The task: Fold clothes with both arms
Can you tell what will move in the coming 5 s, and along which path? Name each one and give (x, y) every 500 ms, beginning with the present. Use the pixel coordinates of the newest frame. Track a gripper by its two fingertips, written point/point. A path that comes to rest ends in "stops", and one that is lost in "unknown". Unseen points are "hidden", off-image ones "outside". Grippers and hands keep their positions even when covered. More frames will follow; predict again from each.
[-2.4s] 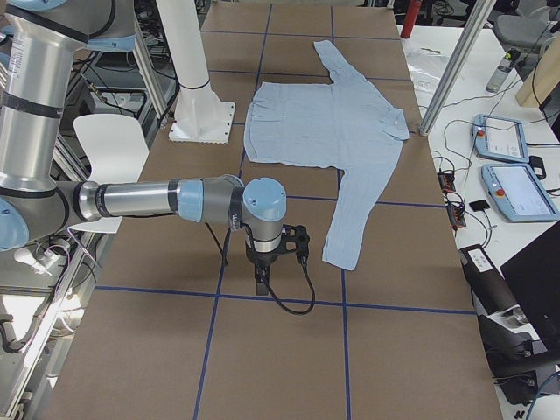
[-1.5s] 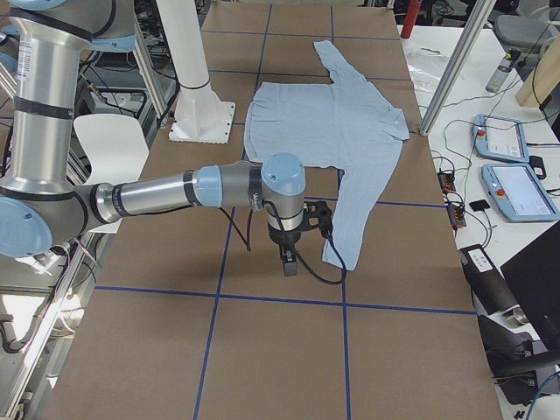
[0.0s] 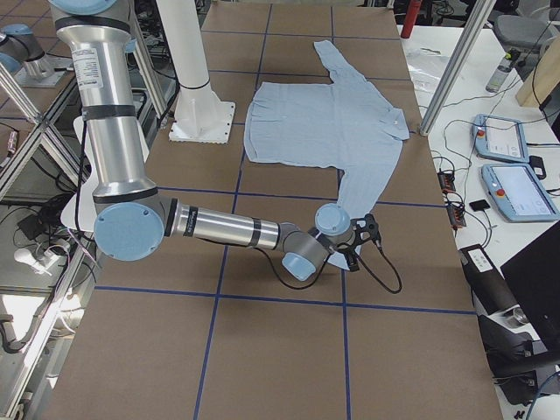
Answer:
light blue long-sleeved shirt: (331, 136) (331, 136) (331, 136) (331, 135) (331, 135) (331, 133) (331, 128) (329, 125) (327, 121) stops
robot's right gripper: (347, 239)/(354, 264) (345, 249)/(352, 270) (345, 257)/(350, 274) (345, 261)/(349, 274) (350, 260)/(350, 260) (358, 223)/(358, 223) (361, 172)/(361, 172) (360, 126)/(360, 126) (357, 94)/(357, 94) (346, 82)/(346, 82) (343, 74)/(343, 74)

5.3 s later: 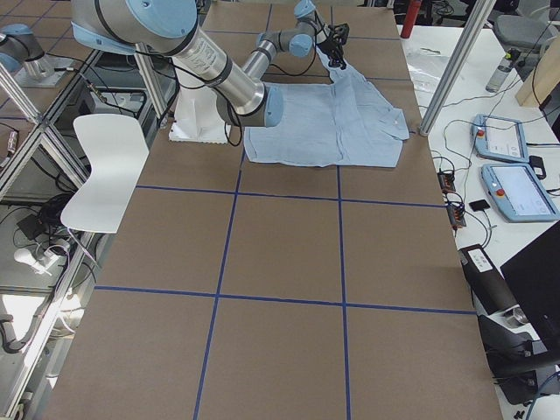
robot's left gripper: outside outside outside (331, 12)/(324, 19) (327, 27)/(321, 34) (323, 36)/(317, 44) (321, 39)/(315, 47) (317, 40)/(312, 46) stops
robot's right gripper: (344, 68)/(344, 69) (345, 60)/(342, 72) (348, 81)/(346, 97) (344, 116)/(347, 134) (338, 159)/(345, 180) (332, 171)/(339, 194) stops

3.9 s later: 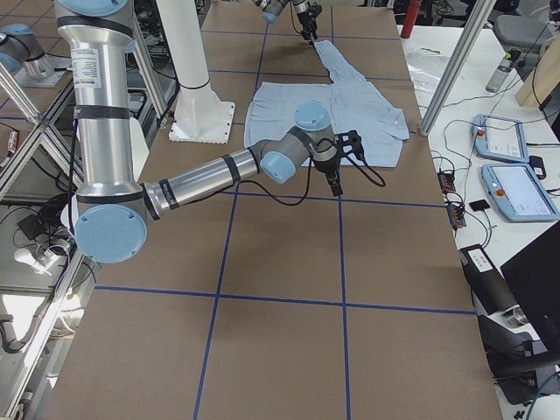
robot's left gripper: (316, 41)/(312, 46) (316, 41)/(312, 46) (316, 42)/(313, 46) (315, 44)/(314, 45) (317, 44)/(317, 44) (326, 40)/(326, 40) (342, 42)/(342, 42) (342, 62)/(341, 62) (337, 93)/(337, 93) (334, 110)/(333, 113) (332, 102)/(328, 110)
robot's right gripper: (331, 171)/(338, 194) (331, 171)/(338, 193) (331, 171)/(338, 193) (331, 170)/(339, 193) (332, 170)/(339, 193) (332, 170)/(339, 193) (332, 170)/(339, 193) (332, 170)/(339, 192) (332, 169)/(339, 192) (332, 170)/(339, 193) (333, 159)/(337, 182)

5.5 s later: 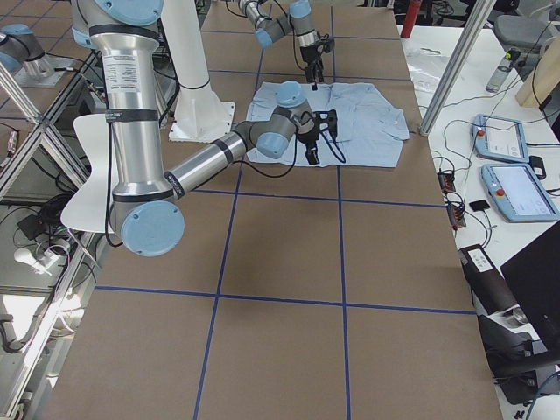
robot's left gripper: (321, 83)/(315, 90) (301, 68)/(295, 74) (277, 76)/(275, 84) (269, 81)/(268, 87) (269, 82)/(268, 88) (267, 83)/(266, 89) stops
robot's right gripper: (316, 141)/(316, 162) (281, 139)/(279, 159) (268, 143)/(264, 162) (267, 143)/(263, 162) (266, 143)/(262, 162) (265, 144)/(262, 162) (265, 143)/(261, 161) (261, 143)/(258, 161) (257, 155)/(254, 168) (254, 158)/(252, 167) (253, 158)/(252, 165)

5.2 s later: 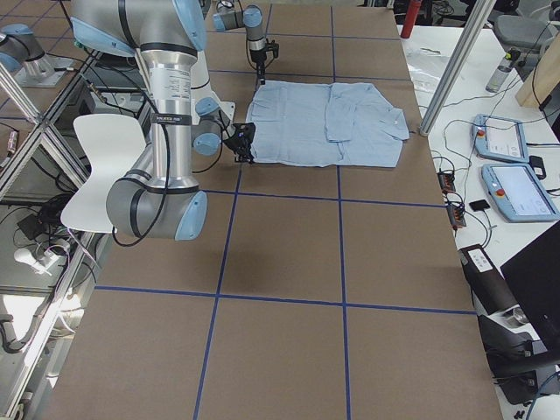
light blue long-sleeved shirt: (324, 125) (323, 124) (306, 117) (293, 112) (301, 118) (309, 114) (313, 116) (316, 118) stops
robot's left gripper: (264, 85)/(264, 85) (263, 82)/(263, 82) (250, 60)/(250, 60) (238, 35)/(238, 35) (265, 49)/(265, 49) (298, 51)/(298, 51) (314, 58)/(314, 58) (326, 71)/(326, 71) (332, 72)/(332, 72) (329, 68)/(328, 73) (319, 57)/(315, 66)
robot's right gripper: (253, 161)/(252, 163) (254, 159)/(254, 159) (245, 145)/(245, 145) (233, 123)/(233, 123) (263, 110)/(263, 110) (303, 106)/(303, 106) (333, 119)/(333, 119) (343, 140)/(343, 140) (346, 140)/(346, 140) (348, 134)/(347, 141) (343, 127)/(341, 144)

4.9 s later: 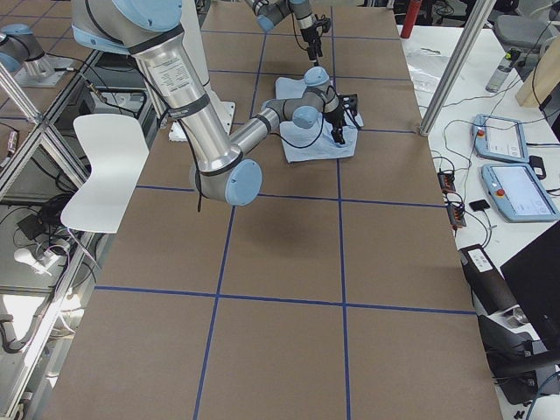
light blue long-sleeved shirt: (318, 120) (318, 120) (318, 120) (317, 117) (316, 115) (319, 111) (333, 104) (345, 102) (353, 103) stops
robot's left gripper: (321, 58)/(318, 67) (306, 65)/(302, 73) (289, 76)/(287, 84) (283, 82)/(281, 88) (281, 82)/(281, 82) (301, 69)/(301, 70) (346, 66)/(346, 66) (379, 68)/(379, 68) (380, 53)/(378, 60) (371, 42)/(368, 51) (369, 42)/(367, 51)
robot's right gripper: (344, 128)/(343, 143) (339, 127)/(338, 144) (339, 127)/(338, 144) (339, 127)/(338, 144) (337, 127)/(336, 144) (336, 127)/(335, 144) (335, 124)/(334, 141) (331, 121)/(330, 138) (330, 116)/(327, 133) (337, 110)/(331, 124) (346, 115)/(341, 127)

